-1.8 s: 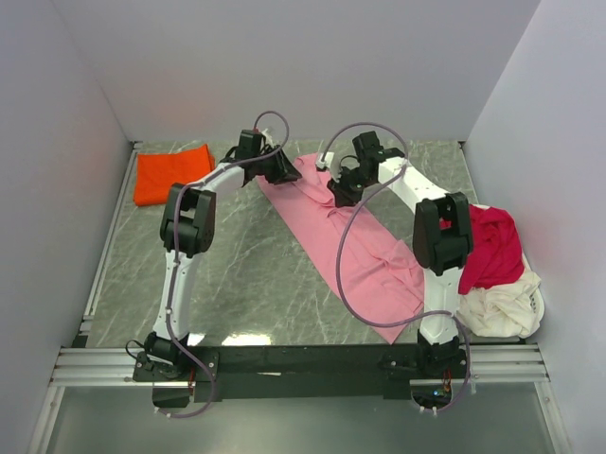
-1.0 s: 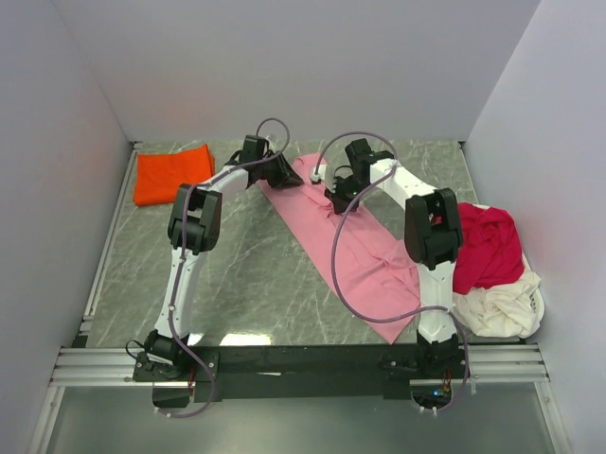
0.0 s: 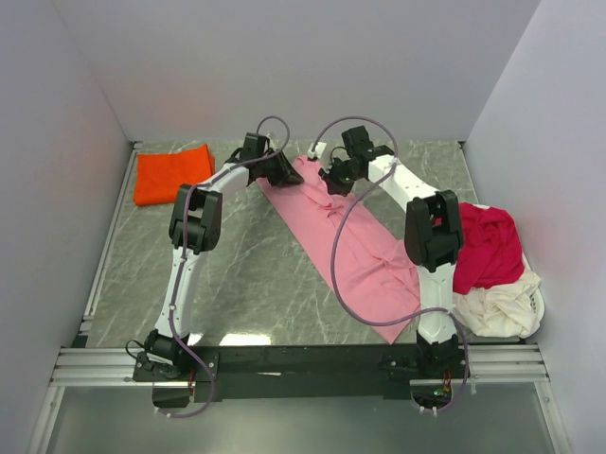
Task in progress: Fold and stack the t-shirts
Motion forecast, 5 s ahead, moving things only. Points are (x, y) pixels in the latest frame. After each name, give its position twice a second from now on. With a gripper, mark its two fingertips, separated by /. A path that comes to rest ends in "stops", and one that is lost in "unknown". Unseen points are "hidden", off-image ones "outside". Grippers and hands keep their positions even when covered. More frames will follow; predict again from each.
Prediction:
pink t-shirt: (350, 245) (350, 245) (350, 245) (350, 245) (350, 245) (350, 245) (320, 221) stops
robot's left gripper: (300, 181)/(303, 178) (300, 182)/(303, 179) (300, 178)/(304, 174) (280, 171)/(289, 165) (262, 195)/(268, 192) (267, 185)/(270, 183) (236, 162)/(240, 159) (240, 126)/(251, 121) (293, 250)/(304, 258) (328, 300)/(336, 315) (343, 299)/(352, 314)
robot's right gripper: (329, 192)/(329, 192) (334, 203)/(334, 203) (330, 211)/(330, 211) (338, 197)/(340, 193) (345, 221)/(348, 214) (348, 234)/(351, 226) (353, 237)/(356, 228) (373, 265)/(371, 253) (398, 286)/(393, 272) (401, 281)/(397, 264) (402, 279)/(400, 262)

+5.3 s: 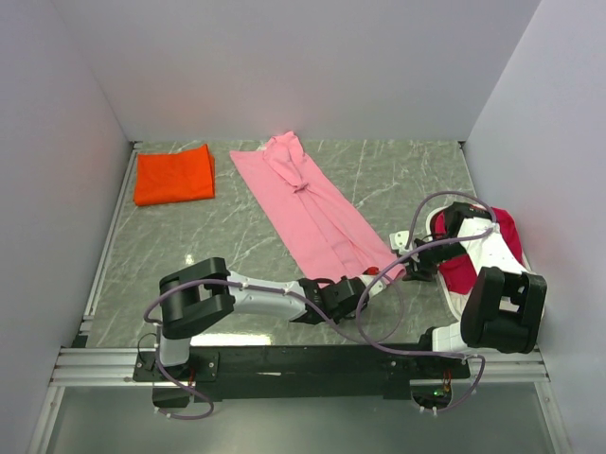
pink t-shirt: (317, 220) (309, 227) (304, 233) (303, 234) (302, 236) (302, 236) (302, 236) (301, 236) (301, 233) (300, 229) (298, 219)
robot's left gripper: (342, 302)/(342, 303) (317, 318)/(318, 318) (311, 325)/(311, 326) (311, 328)/(311, 328) (312, 329)/(312, 329) (313, 329)/(313, 329) (314, 329)/(314, 329) (310, 326)/(311, 326) (308, 320)/(308, 321) (304, 296)/(304, 297) (290, 254)/(291, 254)
robot's right gripper: (402, 280)/(399, 263) (403, 297)/(398, 278) (388, 308)/(378, 287) (377, 319)/(364, 298) (369, 313)/(362, 301) (364, 307)/(363, 306) (363, 306)/(363, 305) (361, 303)/(360, 303) (355, 291)/(355, 291) (353, 282)/(352, 281) (341, 236)/(341, 236)

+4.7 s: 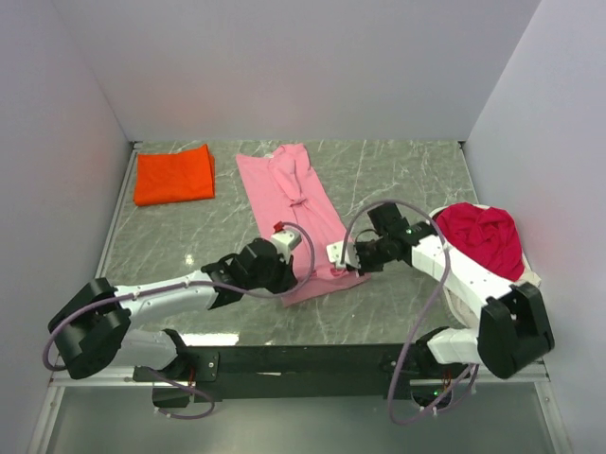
pink t-shirt: (300, 226) (296, 213) (294, 205) (292, 202) (291, 201) (290, 200) (289, 199) (299, 221) (313, 246) (309, 232) (306, 220)
robot's left gripper: (296, 281)/(297, 281) (284, 230)/(284, 230) (269, 210)/(269, 210) (249, 195)/(266, 194) (257, 202)/(276, 219) (271, 244)/(281, 265) (271, 247)/(277, 260) (282, 267)/(282, 267) (298, 309)/(298, 309) (281, 231)/(281, 231) (269, 208)/(269, 208)
robot's right gripper: (350, 267)/(350, 267) (327, 213)/(327, 213) (315, 191)/(315, 191) (312, 183)/(319, 164) (348, 233)/(343, 209) (344, 246)/(335, 225) (340, 239)/(336, 228) (345, 250)/(345, 250) (372, 293)/(372, 293) (340, 206)/(340, 206) (326, 184)/(326, 184)

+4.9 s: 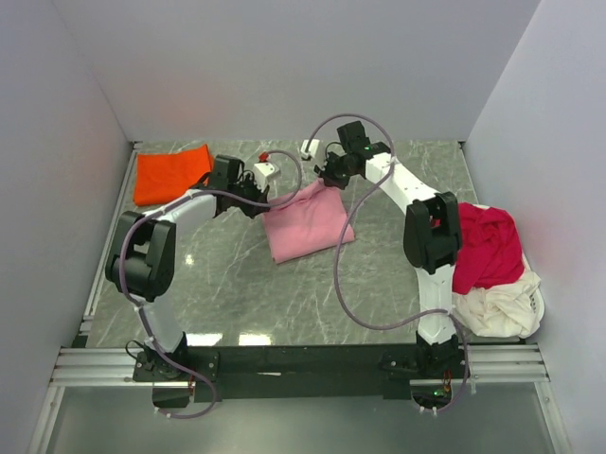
pink t-shirt: (306, 220) (306, 215) (306, 215) (306, 215) (304, 213) (263, 202) (231, 188) (208, 174) (198, 166) (195, 159) (184, 156)
robot's left gripper: (270, 208)/(270, 208) (261, 194)/(270, 199) (251, 195)/(275, 191) (257, 224)/(276, 214) (275, 209)/(275, 209) (235, 192)/(235, 192) (205, 166)/(205, 166) (188, 146)/(188, 146) (184, 134)/(184, 134) (180, 127)/(180, 127) (162, 127)/(162, 127)
robot's right gripper: (326, 183)/(326, 183) (321, 180)/(328, 167) (340, 180)/(355, 166) (337, 212)/(348, 197) (344, 208)/(354, 194) stops

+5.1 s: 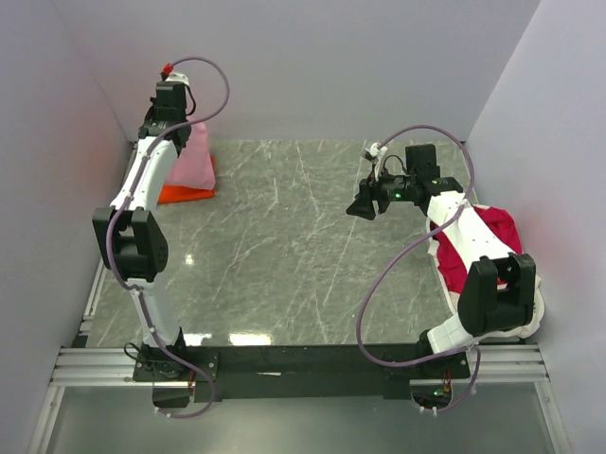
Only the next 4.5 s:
pink t-shirt: (183, 156) (176, 164) (169, 169) stops
robot's left gripper: (159, 127)/(159, 127) (130, 146)/(160, 144) (112, 131)/(145, 117) (182, 165)/(183, 164) (195, 171)/(196, 170) (198, 177)/(200, 172) (172, 146)/(174, 140) (188, 182)/(190, 176) (142, 122)/(154, 110) (184, 181)/(212, 178)
robot's right gripper: (347, 211)/(356, 197) (347, 212)/(356, 198) (351, 212)/(361, 198) (361, 208)/(373, 192) (361, 214)/(371, 199) (361, 216)/(371, 201) (361, 217)/(371, 202) (361, 217)/(371, 202) (367, 215)/(379, 198) (414, 190)/(453, 183)

